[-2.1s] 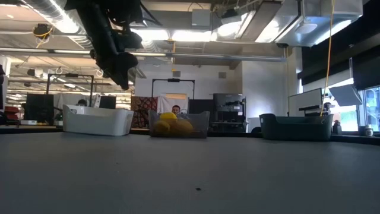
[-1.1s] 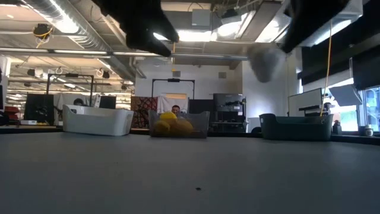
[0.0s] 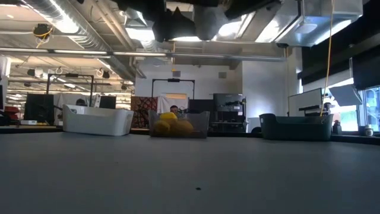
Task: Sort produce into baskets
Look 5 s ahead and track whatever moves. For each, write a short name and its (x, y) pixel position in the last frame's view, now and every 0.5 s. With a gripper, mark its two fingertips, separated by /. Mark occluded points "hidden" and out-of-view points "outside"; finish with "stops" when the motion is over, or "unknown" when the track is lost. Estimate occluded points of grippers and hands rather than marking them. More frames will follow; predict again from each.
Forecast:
white garlic bulb: (209, 21) (203, 16) (177, 30) (137, 56) (111, 78) (101, 90) (92, 104) hidden hidden hidden hidden
robot's left gripper: (209, 32)/(219, 5) (212, 24)/(217, 7) (191, 38)/(196, 25) (135, 66)/(141, 63) (111, 84)/(120, 87) (97, 89)/(107, 93) (88, 105)/(97, 111) (84, 103)/(95, 113) (102, 91)/(113, 96) (109, 89)/(118, 94) (110, 88)/(118, 93)
robot's right gripper: (230, 20)/(230, 21) (222, 9)/(222, 10) outside outside/(361, 17) outside outside outside outside outside outside outside

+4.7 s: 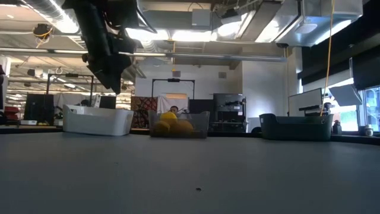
orange-yellow fruit: hidden hidden hidden hidden hidden hidden hidden hidden (355, 16) (304, 10) (253, 5)
robot's left gripper: (109, 88)/(118, 94) (110, 88)/(118, 93) (110, 88)/(118, 93) (110, 88)/(119, 93) (117, 86)/(126, 90) (117, 86)/(126, 90) (117, 86)/(126, 89) (131, 79)/(138, 80) (149, 59)/(153, 54) (174, 38)/(179, 23) outside
robot's right gripper: outside outside outside outside outside outside outside outside (364, 8)/(350, 22) outside/(275, 3) outside/(250, 0)

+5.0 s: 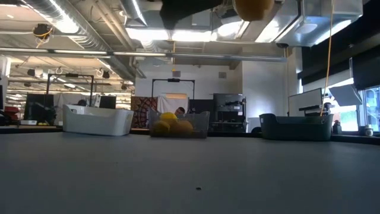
orange-yellow fruit: (253, 5) (247, 3) (237, 14) (219, 43) (202, 72) (189, 96) (183, 113) (181, 120) (179, 124) (177, 127) (177, 127)
yellow lemon: (168, 119) (168, 119) (168, 119) (168, 119) (168, 119) (168, 119) (168, 119) (168, 122) (167, 125) stops
robot's left gripper: outside outside outside (229, 18)/(235, 4) (204, 70)/(211, 66) (184, 84)/(191, 84) (180, 108)/(186, 108) (179, 111)/(187, 111) (177, 78)/(183, 76) (173, 50)/(173, 50) (163, 60)/(163, 60)
robot's right gripper: outside/(250, 0) outside outside (289, 3)/(279, 28) (323, 62)/(319, 67) (321, 71)/(318, 72) (320, 71)/(317, 72) (318, 71)/(315, 71) (316, 70)/(313, 71) (313, 71)/(305, 68) (318, 101)/(317, 101)

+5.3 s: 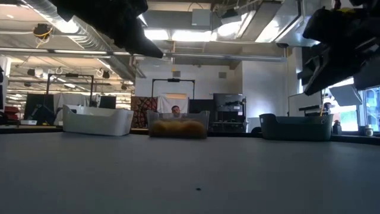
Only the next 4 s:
robot's left gripper: (163, 56)/(163, 56) (157, 63)/(157, 62) (134, 57)/(133, 56) (110, 51)/(110, 50) (100, 58)/(99, 57) (100, 55)/(99, 54) stops
robot's right gripper: (307, 93)/(307, 93) (306, 67)/(306, 67) (310, 49)/(310, 50) (302, 53)/(302, 54) stops

